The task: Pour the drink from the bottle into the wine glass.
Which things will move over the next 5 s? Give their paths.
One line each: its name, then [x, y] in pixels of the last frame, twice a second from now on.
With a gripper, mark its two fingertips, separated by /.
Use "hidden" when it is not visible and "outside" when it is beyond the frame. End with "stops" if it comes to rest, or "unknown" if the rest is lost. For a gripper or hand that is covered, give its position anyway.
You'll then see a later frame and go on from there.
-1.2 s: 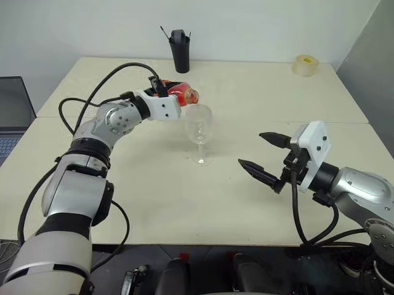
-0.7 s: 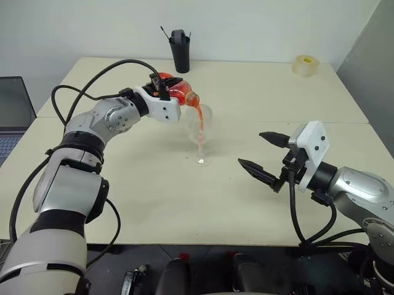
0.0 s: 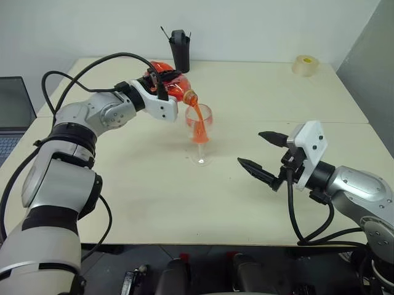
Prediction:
plastic bottle of red drink: [171, 81] [174, 81] [171, 81] [171, 80] [148, 98] [145, 121] [142, 132] [142, 136] stops
left gripper: [182, 73]/[170, 92] [185, 71]/[172, 92] [182, 70]/[170, 90] [182, 68]/[169, 89] [161, 94]/[137, 93] [157, 117]/[132, 117] [156, 129]/[130, 129] [153, 131]/[126, 129] [148, 119]/[121, 112] [144, 106]/[116, 95] [141, 99]/[114, 84]
right gripper: [237, 158]/[258, 133] [237, 155]/[258, 130] [238, 151]/[259, 126] [236, 152]/[257, 127] [218, 132]/[239, 102] [207, 137]/[225, 106] [201, 142]/[218, 112] [201, 144]/[216, 114] [203, 145]/[217, 115] [204, 146]/[217, 116] [207, 147]/[219, 118]

